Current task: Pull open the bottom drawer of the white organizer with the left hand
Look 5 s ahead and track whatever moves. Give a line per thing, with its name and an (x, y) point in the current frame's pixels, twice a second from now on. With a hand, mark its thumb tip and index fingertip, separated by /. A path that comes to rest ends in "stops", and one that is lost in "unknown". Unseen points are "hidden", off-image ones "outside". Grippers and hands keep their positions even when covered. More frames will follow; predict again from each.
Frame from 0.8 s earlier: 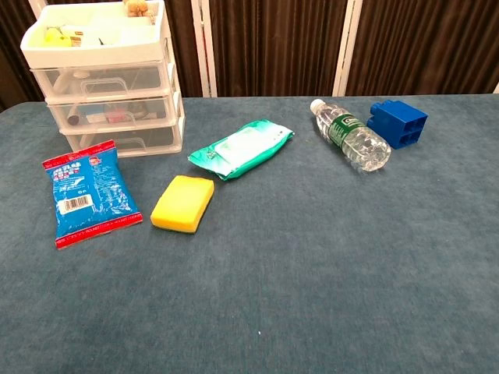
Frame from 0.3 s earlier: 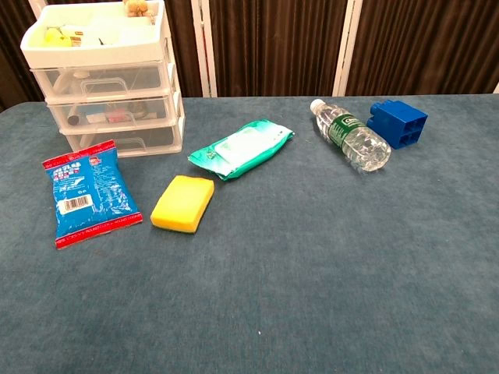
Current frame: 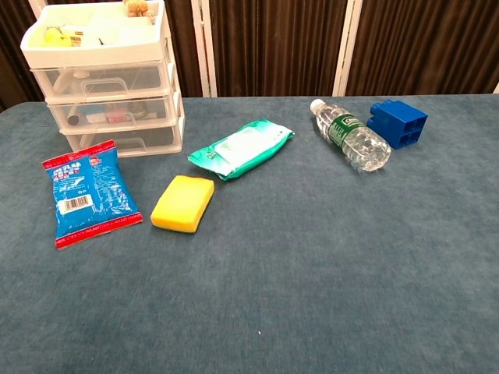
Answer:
clear plastic drawer with small items: (114, 109) (114, 109) (114, 109) (114, 109) (114, 109) (114, 109) (115, 109) (116, 114) (114, 121) stops
left black robot hand: outside outside (73, 103)/(58, 116) (97, 117)/(90, 125) (116, 122)/(110, 129) (130, 123)/(124, 129) (138, 124)/(132, 130) (141, 131)/(130, 136) (130, 138)/(111, 144) (111, 122)/(83, 127) (101, 113)/(73, 111)

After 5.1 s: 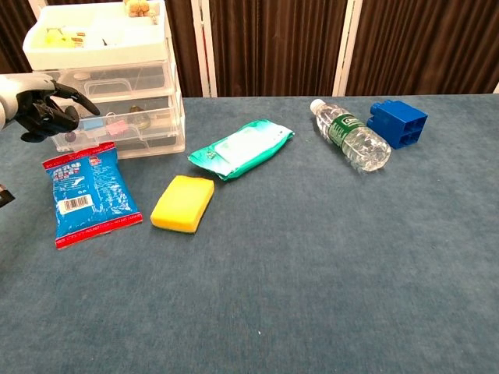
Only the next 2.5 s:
clear plastic drawer with small items: (113, 122) (113, 122) (111, 132) (109, 140) stops
left black robot hand: (99, 113)/(71, 110) (100, 117)/(80, 119) (100, 131)/(75, 126) (101, 142)/(70, 132) (73, 103)/(49, 138) outside

